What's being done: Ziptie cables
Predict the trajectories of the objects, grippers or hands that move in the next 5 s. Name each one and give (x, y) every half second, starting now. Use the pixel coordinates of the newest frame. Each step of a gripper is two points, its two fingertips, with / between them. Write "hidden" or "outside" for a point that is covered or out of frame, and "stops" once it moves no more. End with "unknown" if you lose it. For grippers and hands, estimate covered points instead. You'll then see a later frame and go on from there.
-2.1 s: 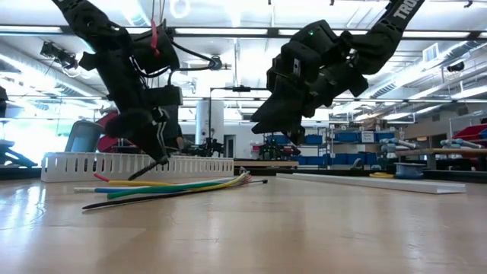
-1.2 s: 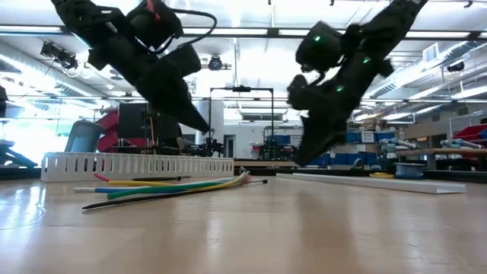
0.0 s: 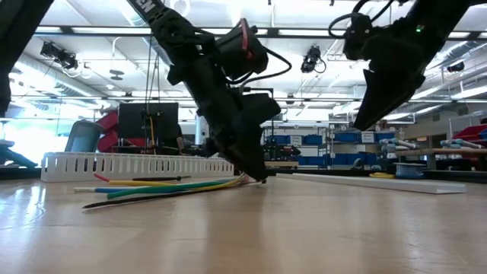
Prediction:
black zip tie: (175, 194) (185, 195) (186, 195) (184, 195) (181, 195) (196, 187) (214, 174) (229, 142) (231, 139) stops
robot's left gripper: (258, 177)/(263, 176) (254, 178)/(260, 177) (260, 175)/(265, 173) (249, 179)/(255, 178) (253, 184)/(259, 182) (261, 182)/(261, 182) (296, 139)/(296, 139) (271, 70)/(271, 70) (263, 67)/(263, 67) stops
robot's right gripper: (358, 125)/(360, 126) (355, 121)/(357, 122) (355, 121)/(357, 122) (355, 121)/(357, 122) (355, 121)/(357, 122) (353, 121)/(356, 122) (348, 124)/(351, 125) (326, 117)/(328, 123) (289, 83)/(290, 88) (267, 79)/(268, 84) (262, 72)/(262, 77)

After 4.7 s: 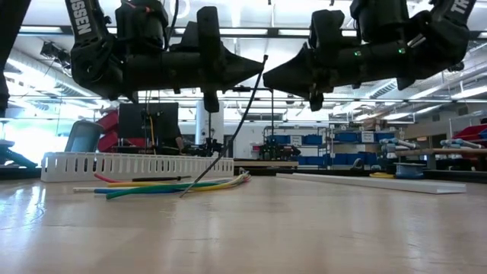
black zip tie: (233, 138) (233, 138) (241, 134) (240, 135) (235, 139) (231, 138) (230, 138) (231, 138) (236, 140) (239, 144) (241, 147)
robot's left gripper: (262, 66)/(262, 66) (263, 66)/(263, 66) (269, 64)/(269, 64) (269, 64)/(269, 63) (270, 71)/(271, 69) (271, 71)/(271, 68) (271, 74)/(271, 72) (271, 76)/(271, 74) (271, 75)/(271, 73) (272, 81)/(272, 79) (263, 73)/(263, 71)
robot's right gripper: (264, 75)/(264, 79) (262, 72)/(262, 77) (262, 73)/(262, 76) (262, 74)/(262, 74) (263, 74)/(263, 74) (263, 74)/(263, 74) (263, 77)/(263, 77) (263, 79)/(263, 79) (264, 79)/(264, 79) (264, 79)/(264, 79) (267, 86)/(267, 86)

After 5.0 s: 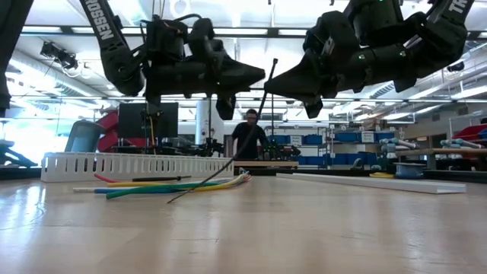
black zip tie: (241, 147) (253, 154) (253, 154) (253, 154) (253, 154) (253, 152) (252, 151) (252, 150) (251, 149) (260, 145) (279, 142)
robot's left gripper: (263, 73)/(263, 71) (247, 75)/(247, 75) (248, 78)/(247, 71) (260, 104)/(262, 92) (273, 88)/(273, 74) (274, 87)/(275, 74) (273, 88)/(275, 75) (273, 87)/(275, 73) (274, 85)/(276, 74) (294, 85)/(294, 82) (292, 79)/(292, 77)
robot's right gripper: (267, 86)/(267, 86) (270, 98)/(270, 98) stops

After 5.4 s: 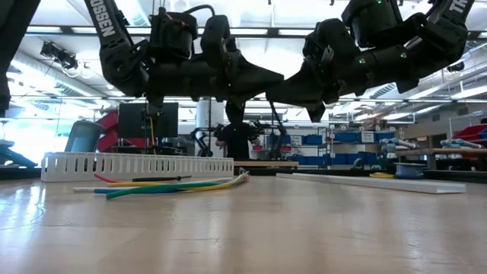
black zip tie: (293, 139) (313, 154) (306, 147) (295, 137) (294, 136) (293, 135) (293, 135) (290, 134) (275, 146) (253, 166) (252, 167)
robot's left gripper: (283, 79)/(282, 77) (283, 74)/(282, 69) (281, 69)/(279, 55) (267, 72)/(264, 57) (264, 69)/(262, 55) (264, 68)/(262, 54) (263, 67)/(262, 58) (263, 63)/(262, 62) (264, 77)/(264, 77) (260, 107)/(260, 107) (260, 109)/(260, 109)
robot's right gripper: (268, 94)/(268, 94) (267, 94)/(267, 94) (265, 86)/(265, 86) (264, 78)/(264, 78) (263, 78)/(263, 78) (263, 76)/(263, 76) (263, 77)/(263, 77) (263, 77)/(263, 77) (265, 89)/(265, 90) (275, 115)/(274, 114) (257, 128)/(253, 120)

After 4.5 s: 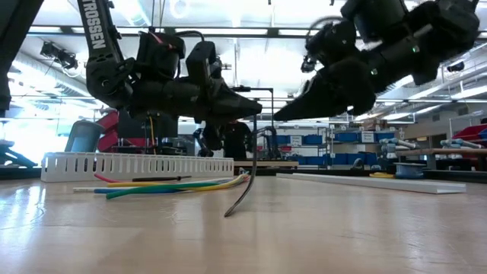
black zip tie: (253, 166) (252, 167) (251, 169) (252, 165) (254, 159) (256, 154) (264, 149) (273, 144) (273, 144) (269, 146) (271, 144)
robot's left gripper: (260, 107)/(260, 107) (260, 109)/(260, 109) (259, 115)/(259, 115) (260, 115)/(260, 115) (259, 117)/(259, 117) (260, 112)/(260, 112) (262, 108)/(262, 108) (267, 100)/(267, 100) (266, 106)/(266, 106) (264, 115)/(264, 115) (266, 105)/(266, 105)
robot's right gripper: (275, 115)/(274, 114) (257, 128)/(253, 120) (258, 141)/(253, 132) (253, 161)/(247, 151) (261, 157)/(254, 144) (256, 153)/(249, 140) (264, 170)/(256, 158) (266, 167)/(259, 157) (272, 164)/(264, 151) (273, 160)/(265, 147) (268, 164)/(260, 152)

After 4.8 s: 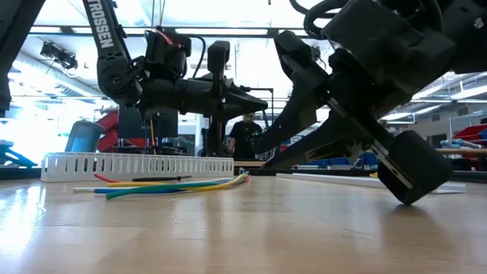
black zip tie: (271, 145) (272, 142) (273, 140) (274, 140) (273, 142) (268, 138) (265, 133) stops
robot's left gripper: (266, 105)/(266, 105) (267, 105)/(267, 105) (266, 106)/(266, 106) (266, 106)/(266, 106) (268, 104)/(268, 104) (264, 94)/(264, 94) (262, 96)/(262, 96) (265, 93)/(265, 93) (268, 94)/(268, 94) (269, 95)/(269, 95) (267, 102)/(267, 102)
robot's right gripper: (268, 164)/(260, 152) (266, 163)/(259, 150) (274, 161)/(265, 149) (272, 153)/(272, 153) (258, 158)/(258, 158) (253, 112)/(253, 112) (251, 96)/(251, 96) (251, 98)/(251, 98) (251, 100)/(251, 100) (250, 101)/(250, 101) (250, 96)/(250, 96)

